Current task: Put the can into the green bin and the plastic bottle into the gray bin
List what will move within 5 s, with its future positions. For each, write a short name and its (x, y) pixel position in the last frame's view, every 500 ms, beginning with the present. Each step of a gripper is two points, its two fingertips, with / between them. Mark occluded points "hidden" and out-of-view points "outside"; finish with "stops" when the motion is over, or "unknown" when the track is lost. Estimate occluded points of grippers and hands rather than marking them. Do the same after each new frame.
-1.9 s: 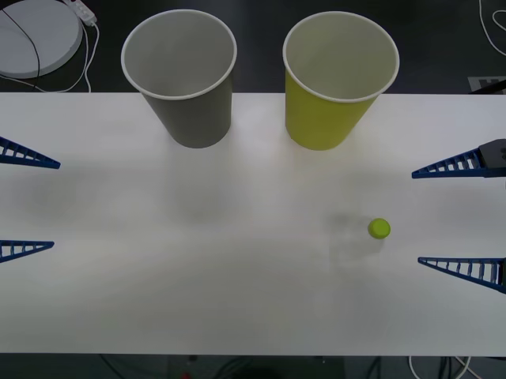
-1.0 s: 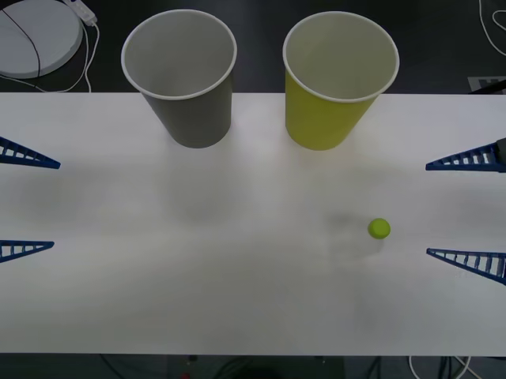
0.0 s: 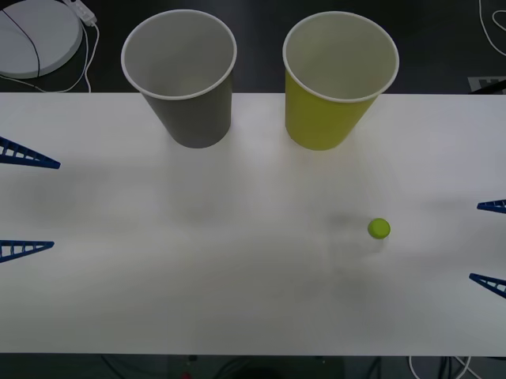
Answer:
clear plastic bottle with green cap: (359, 236) (359, 236) (359, 236) (359, 236) (359, 236) (359, 236) (359, 236) (358, 237) (368, 233) (396, 226) (435, 215)
robot's right gripper: (475, 274)/(481, 207) (474, 284)/(486, 226) (443, 276)/(458, 222) (408, 274)/(422, 220) (385, 266)/(400, 214) (358, 263)/(373, 212) (341, 261)/(355, 212) (347, 240)/(350, 230) (356, 233)/(358, 226) (381, 218)/(383, 212) (418, 205)/(420, 200)

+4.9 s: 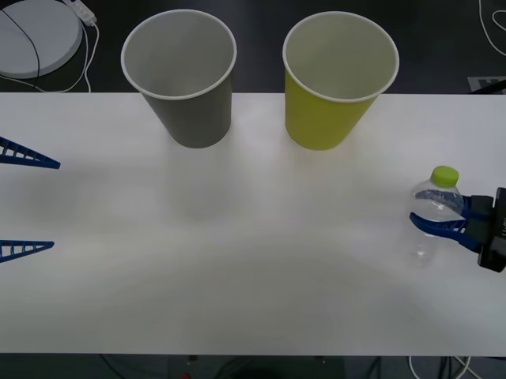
clear plastic bottle with green cap: (432, 217) (458, 204) (471, 182) (483, 156) (488, 118) (479, 79) (459, 50) (390, 32) (323, 15) (273, 5) (242, 3)
robot's right gripper: (413, 207)/(415, 201) (439, 192)/(442, 185) (455, 170)/(458, 163) (470, 135)/(472, 128) (475, 90)/(479, 84) (456, 49)/(461, 43) (426, 17)/(430, 11) outside outside outside outside

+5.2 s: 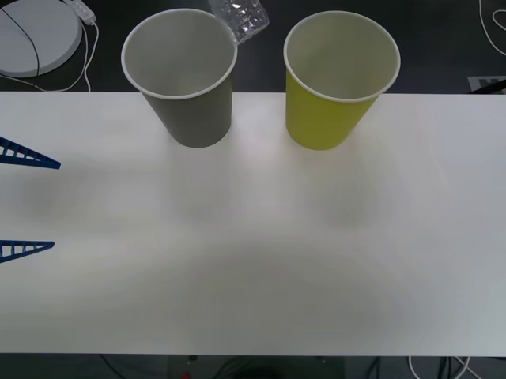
clear plastic bottle with green cap: (232, 3) (211, 4) (199, 6) (192, 14) (193, 38) (199, 70) (202, 88) stops
robot's right gripper: outside outside outside outside outside outside outside outside (177, 14)/outside (213, 41)/outside (260, 77)/(277, 22)

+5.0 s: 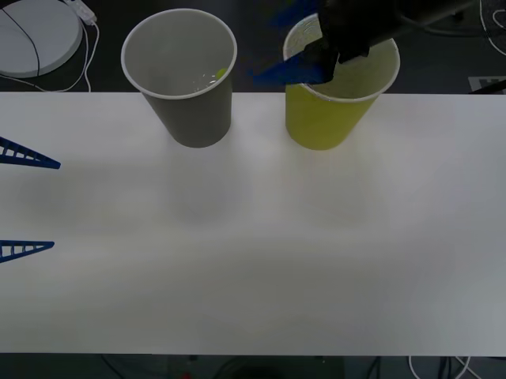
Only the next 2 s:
robot's right gripper: (260, 77)/(277, 22) (304, 125)/(312, 60) (336, 179)/(345, 107) (363, 219)/(367, 145) (371, 253)/(372, 178)

